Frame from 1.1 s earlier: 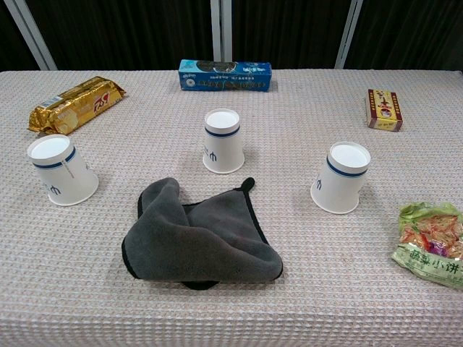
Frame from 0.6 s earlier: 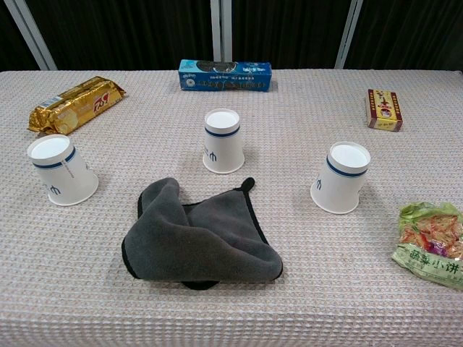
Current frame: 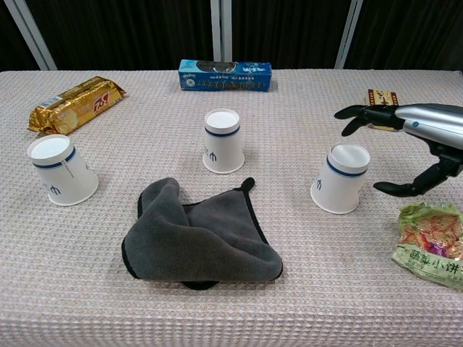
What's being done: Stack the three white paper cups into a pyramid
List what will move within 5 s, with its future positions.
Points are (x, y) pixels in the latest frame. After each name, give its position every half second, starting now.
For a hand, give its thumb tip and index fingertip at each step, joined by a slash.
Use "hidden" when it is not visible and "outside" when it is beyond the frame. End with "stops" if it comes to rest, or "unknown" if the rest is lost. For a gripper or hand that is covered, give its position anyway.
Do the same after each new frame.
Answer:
white paper cup with blue stripe: (341, 179) (342, 175) (310, 135) (256, 134) (251, 142) stops
white paper cup with blue stripe: (223, 142) (223, 142) (223, 142) (213, 141) (206, 140) stops
white paper cup with blue stripe: (63, 171) (63, 171) (63, 171) (63, 171) (63, 171) (63, 171) (63, 171) (63, 170) (64, 166) (76, 145) (143, 89)
right robot hand: (375, 186)/(336, 116) (357, 176)/(329, 145) (321, 133)/(297, 106) (261, 132)/(243, 105) (255, 140)/(237, 114) (263, 139)/(235, 91) (336, 92)/(305, 34) outside outside outside outside
left robot hand: outside outside outside outside outside outside outside (23, 173)/(64, 114) (48, 170)/(81, 133) (61, 149)/(85, 119) (128, 92)/(149, 51)

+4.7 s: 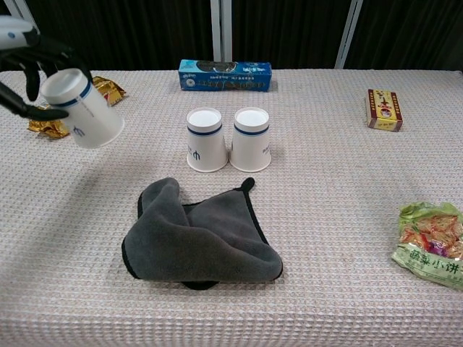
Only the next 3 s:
white paper cup with blue stripe: (83, 109) (183, 76) (218, 88) (228, 91) stops
left robot hand: (67, 114)/(91, 81) (169, 77)/(187, 31) (210, 87)/(230, 48) (222, 89)/(244, 51) (220, 90)/(243, 53) (212, 92)/(243, 50) (119, 50)/(149, 19)

